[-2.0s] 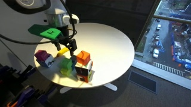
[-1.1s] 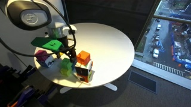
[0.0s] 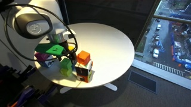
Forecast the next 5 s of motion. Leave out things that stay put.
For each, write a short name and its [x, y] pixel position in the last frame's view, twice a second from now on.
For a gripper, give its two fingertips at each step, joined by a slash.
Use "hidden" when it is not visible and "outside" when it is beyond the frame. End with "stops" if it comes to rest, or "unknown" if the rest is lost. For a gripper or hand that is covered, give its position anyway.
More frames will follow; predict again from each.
green block: [66, 64] [66, 64] [67, 64] [64, 59] [61, 53] [57, 49] [51, 49] [45, 49] [40, 50] [38, 50] [39, 48]
gripper: [73, 63]/[61, 61] [71, 65]/[62, 63] [70, 66]/[64, 64] [70, 61]/[63, 59] [67, 54]/[60, 52] [60, 49]/[53, 48] [54, 48]/[46, 47] [48, 49]/[40, 49] [44, 50]/[35, 50] [42, 49]/[33, 50] [42, 48]/[34, 48]

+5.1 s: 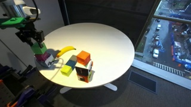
gripper: [42, 48]/[34, 48] [42, 48]/[34, 48] [42, 48]/[34, 48] [41, 48]/[34, 48] [41, 48]/[33, 48] [40, 48]/[32, 48] [39, 48]/[32, 48] [40, 49]/[32, 49] [40, 49]/[33, 49] [42, 48]/[29, 48] [40, 46]/[27, 45]

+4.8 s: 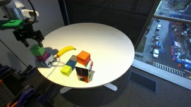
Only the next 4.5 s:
gripper: [41, 47]/[29, 47] [39, 42]/[27, 42] [39, 34]/[27, 34] [35, 28]/[22, 28] [21, 26]/[8, 25] [11, 22]/outside [4, 15]/outside [1, 12]/outside stops

